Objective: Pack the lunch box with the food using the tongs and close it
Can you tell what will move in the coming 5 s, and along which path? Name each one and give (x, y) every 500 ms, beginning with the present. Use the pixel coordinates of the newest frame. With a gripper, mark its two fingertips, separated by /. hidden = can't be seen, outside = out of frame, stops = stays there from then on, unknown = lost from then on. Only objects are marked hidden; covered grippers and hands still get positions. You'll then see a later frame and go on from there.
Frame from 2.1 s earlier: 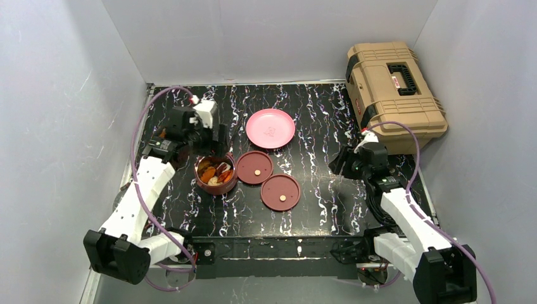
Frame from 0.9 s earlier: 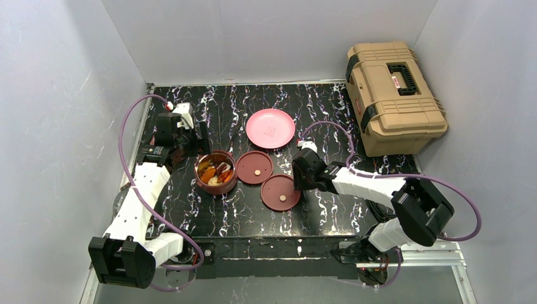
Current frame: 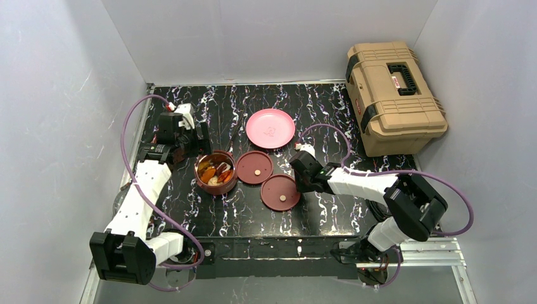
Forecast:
maroon lunch box base with mixed food: (216, 174) (216, 174) (216, 174) (221, 173) (226, 172) (231, 174) (236, 175) (241, 176) stops
round maroon lid: (280, 192) (289, 176) (286, 174) (284, 175) (281, 176) (269, 173) (257, 170) (245, 168) (243, 170) stops
round maroon lid: (254, 167) (255, 166) (255, 166) (258, 165) (261, 165) (266, 165) (271, 165) (275, 165) stops
robot's left gripper: (187, 147)/(211, 148) (193, 154)/(211, 153) (192, 163)/(203, 162) (194, 165)/(199, 165) (204, 164)/(206, 164) (219, 166)/(222, 166) (198, 153)/(215, 155) (198, 153)/(220, 154) (209, 164)/(225, 165) (211, 167)/(223, 167) (212, 170)/(222, 170)
robot's right gripper: (298, 187)/(300, 187) (310, 173)/(310, 173) (307, 170)/(307, 170) (305, 172)/(305, 172) (302, 172)/(302, 172) (291, 163)/(291, 163) (275, 157)/(275, 157) (266, 162)/(266, 162) (260, 162)/(260, 162) stops

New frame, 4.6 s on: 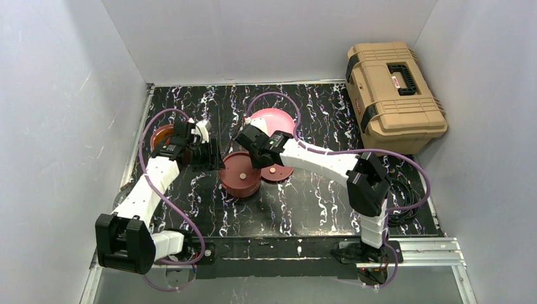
robot's left gripper: (211, 168)/(223, 168) (214, 172)/(222, 172) (214, 171)/(221, 171) (214, 170)/(220, 170) (217, 167)/(222, 167) (212, 166)/(225, 166) (207, 166)/(224, 166) (211, 177)/(228, 177) (215, 183)/(229, 183) (219, 183)/(229, 182) (205, 167)/(226, 168)
robot's right gripper: (260, 163)/(260, 163) (259, 164)/(260, 164) (258, 165)/(260, 164) (257, 166)/(260, 165) (254, 172)/(258, 171) (257, 182)/(263, 180) (262, 176)/(273, 172) (261, 170)/(272, 165) (257, 173)/(268, 169) (257, 175)/(267, 172) (260, 173)/(272, 168)

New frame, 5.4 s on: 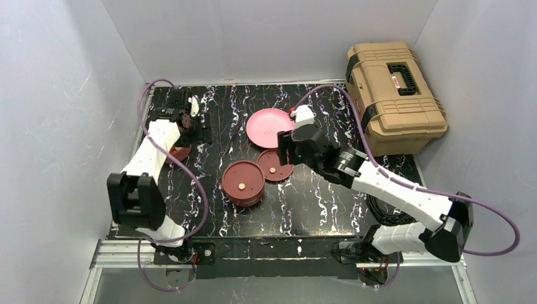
maroon lunch box tier with sausages and egg: (173, 145) (173, 145) (174, 146) (180, 149) (188, 149) (211, 161) (232, 171) (238, 173) (243, 175) stops
robot's left gripper: (187, 144)/(209, 144) (182, 139)/(201, 140) (185, 141)/(195, 141) (191, 142)/(192, 142) (202, 146)/(203, 146) (216, 158)/(217, 159) (241, 173)/(242, 175) (249, 177)/(250, 179) (253, 181)/(254, 182) stops
robot's right gripper: (277, 150)/(294, 145) (300, 158)/(315, 154) (299, 163)/(314, 159) (299, 166)/(314, 163) (301, 170)/(316, 168) stops

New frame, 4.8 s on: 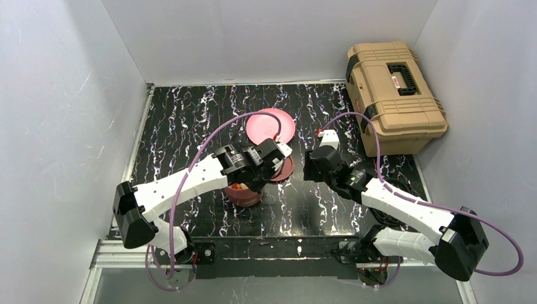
robot's left gripper: (256, 182)/(257, 184) (257, 177)/(266, 187) (238, 160)/(259, 174) (194, 161)/(221, 164) (181, 162)/(208, 161) (182, 168)/(209, 168) (182, 168)/(209, 167) (187, 185)/(211, 178) (200, 190)/(210, 188) (209, 194)/(217, 192) (212, 196)/(220, 193)
robot's right gripper: (304, 168)/(319, 167) (301, 170)/(317, 169) (289, 170)/(304, 169) (273, 154)/(286, 154) (259, 161)/(273, 158) (260, 165)/(271, 162) stops

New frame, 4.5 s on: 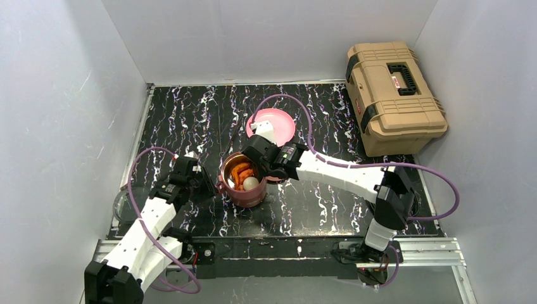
maroon lunch box base with mixed food: (245, 185) (245, 185) (246, 185) (247, 185) (248, 185) (248, 185) (249, 184) (253, 184) (255, 182) stops
maroon lunch box tier with sausages and egg: (243, 176) (244, 176) (244, 176) (244, 177) (243, 178) (243, 178) (245, 177) (248, 175) (252, 174) (254, 172) (258, 171)
robot's left gripper: (210, 195)/(217, 193) (212, 196)/(220, 193) (208, 195)/(218, 192) (212, 194)/(221, 190) (212, 193)/(221, 190) (213, 193)/(222, 190) (215, 193)/(223, 190) (219, 190)/(226, 188) (219, 191)/(226, 189) (223, 189)/(230, 187) (224, 189)/(231, 187)
robot's right gripper: (262, 167)/(267, 165) (264, 166)/(268, 165) (263, 165)/(267, 164) (262, 165)/(266, 163) (260, 168)/(265, 165) (261, 166)/(266, 164) (262, 164)/(267, 162) (263, 161)/(268, 159) (267, 160)/(272, 158) (271, 159)/(275, 157) (277, 157)/(282, 156)

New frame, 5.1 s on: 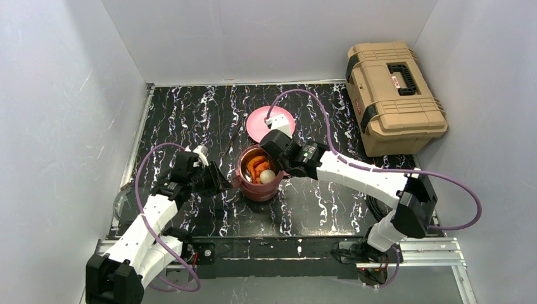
robot's left gripper: (224, 189)/(231, 187) (224, 188)/(230, 186) (217, 185)/(224, 183) (223, 181)/(230, 179) (225, 186)/(230, 185) (226, 189)/(234, 186) (221, 190)/(228, 188) (225, 191)/(230, 189) (231, 189)/(235, 188) (233, 187)/(237, 186) (234, 186)/(238, 185)

